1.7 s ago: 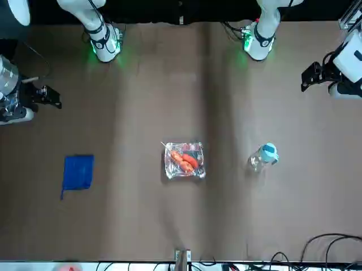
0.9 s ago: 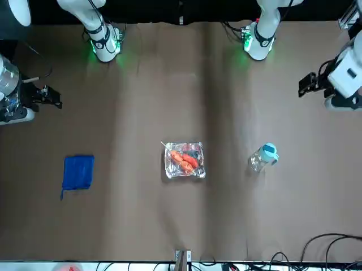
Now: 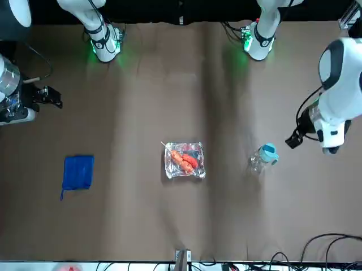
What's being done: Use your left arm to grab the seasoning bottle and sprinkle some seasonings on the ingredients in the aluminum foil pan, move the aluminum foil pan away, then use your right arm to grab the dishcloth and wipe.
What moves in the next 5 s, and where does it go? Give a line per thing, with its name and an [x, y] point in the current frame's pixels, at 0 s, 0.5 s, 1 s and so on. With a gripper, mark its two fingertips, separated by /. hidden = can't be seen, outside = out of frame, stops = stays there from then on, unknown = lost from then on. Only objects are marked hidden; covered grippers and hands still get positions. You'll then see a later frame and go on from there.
clear seasoning bottle with teal cap: [264, 158] [264, 158] [264, 158] [264, 158] [264, 158] [264, 158] [264, 158] [263, 158] [263, 159] [258, 154] [244, 149]
left gripper: [62, 108]/[61, 96] [62, 107]/[61, 96] [62, 107]/[61, 95] [62, 107]/[61, 95] [62, 107]/[61, 95] [62, 107]/[61, 95] [62, 107]/[61, 95] [62, 107]/[61, 95] [62, 107]/[61, 95] [62, 111]/[61, 100] [66, 127]/[65, 116]
right gripper: [292, 148]/[286, 142] [286, 171]/[285, 140] [282, 177]/[282, 144] [274, 176]/[275, 144] [274, 175]/[274, 144] [275, 175]/[275, 145] [275, 172]/[274, 146] [273, 169]/[273, 149] [272, 167]/[272, 150] [267, 163]/[266, 145] [253, 156]/[251, 139]

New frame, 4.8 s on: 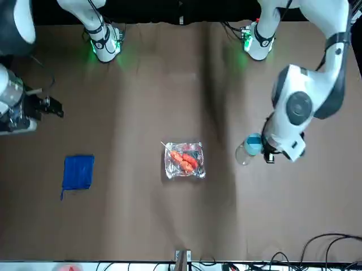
clear seasoning bottle with teal cap: [249, 148] [236, 150] [223, 152] [221, 154] [219, 157] [220, 158] [219, 157] [216, 154] [217, 149] [220, 144] [237, 139]
left gripper: [63, 117]/[62, 105] [71, 143]/[70, 133] [79, 166]/[78, 159] [81, 173]/[80, 166] [81, 173]/[80, 167] [82, 172]/[80, 166] [85, 171]/[83, 166] stops
right gripper: [260, 156]/[259, 139] [243, 155]/[239, 140] [229, 154]/[221, 142] [223, 156]/[222, 143] [218, 157]/[224, 145] [219, 157]/[224, 145] [218, 156]/[223, 144] [216, 154]/[221, 142] [220, 152]/[222, 139] [227, 150]/[225, 135] [250, 148]/[245, 131]

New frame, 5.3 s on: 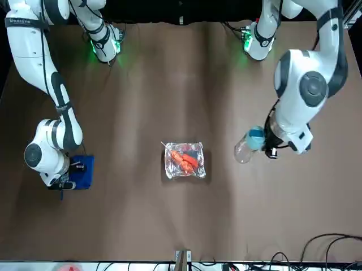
clear seasoning bottle with teal cap: [250, 145] [263, 156] [266, 157] [267, 158] [269, 158] [269, 158] [269, 158] hidden [269, 158] stops
blue dishcloth: [78, 173] [78, 173] [78, 173] [78, 173] [79, 173] [79, 173] [79, 173] [82, 167] [92, 162] [97, 160] [98, 159]
left gripper: [87, 171]/[85, 165] [85, 170]/[84, 165] [84, 170]/[84, 166] [84, 169]/[83, 166] [84, 169]/[83, 166] [84, 169]/[83, 166] [81, 168]/[81, 165] [81, 162]/[81, 159] [93, 158]/[92, 155] [98, 156]/[97, 154] [99, 156]/[98, 153]
right gripper: [262, 154]/[259, 136] [277, 164]/[271, 147] [279, 166]/[274, 148] [280, 167]/[276, 148] [282, 170]/[280, 146] [291, 176]/[290, 140] [284, 171]/[289, 136] [252, 157]/[253, 142] [221, 153]/[220, 146] [207, 156]/[206, 150] [198, 160]/[197, 153]

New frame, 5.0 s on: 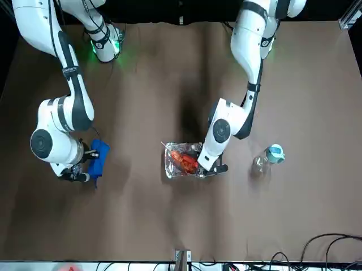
aluminum foil pan with food: [184, 160] [184, 160] [186, 160] [185, 142] [184, 123] [183, 104] [184, 98] [184, 95] stops
blue dishcloth: [98, 159] [102, 159] [109, 158] [120, 157] [132, 156] [144, 156] [157, 159] [168, 161] [177, 159] [184, 157] [178, 162]
left gripper: [99, 156]/[98, 153] [103, 155]/[102, 152] [110, 155]/[110, 152] [123, 156]/[123, 154] [135, 158]/[136, 155] [147, 159]/[149, 156] [161, 159]/[163, 157] [173, 160]/[175, 158] [181, 158]/[184, 156] [188, 155]/[190, 153] [182, 161]/[184, 159]
right gripper: [198, 160]/[197, 153] [195, 158]/[194, 153] [195, 156]/[194, 154] [194, 138]/[193, 135] [194, 119]/[193, 116] [193, 100]/[192, 97] [193, 96]/[192, 93] [193, 95]/[192, 90] [200, 108]/[199, 101] [226, 137]/[225, 128] [257, 129]/[256, 118]

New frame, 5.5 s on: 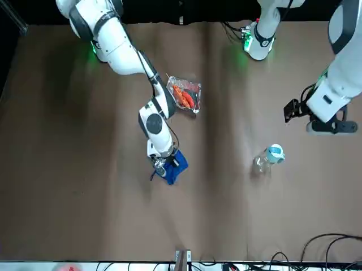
blue dishcloth: [171, 167] [180, 161] [189, 155] [179, 161] [169, 167] [169, 163] [170, 158] [171, 153] [143, 161] [94, 175] [70, 182]
left gripper: [176, 167]/[178, 164] [184, 160]/[187, 158] [193, 153]/[195, 151] [182, 161]/[185, 159] [172, 169]/[174, 167] [171, 166]/[174, 163] [173, 160]/[175, 157] [174, 154]/[176, 152] [144, 164]/[145, 162] [92, 175]/[92, 172] [67, 178]/[67, 176]
right gripper: [286, 122]/[285, 108] [293, 115]/[292, 101] [300, 108]/[300, 93] [299, 105]/[298, 90] [298, 102]/[297, 87] stops

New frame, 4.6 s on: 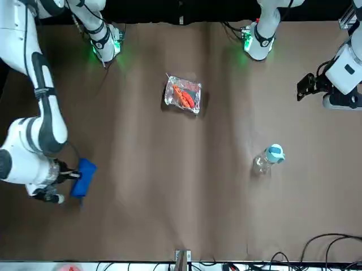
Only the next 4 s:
blue dishcloth: [83, 178] [66, 183] [71, 184] [76, 184] stops
left gripper: [81, 177]/[81, 174] [64, 179]/[64, 176] [69, 180]/[69, 177] [76, 180]/[76, 177] [80, 182]/[80, 177] [75, 175]/[74, 168] [67, 147]/[66, 136] [62, 122]/[61, 109] [61, 112]/[59, 99]

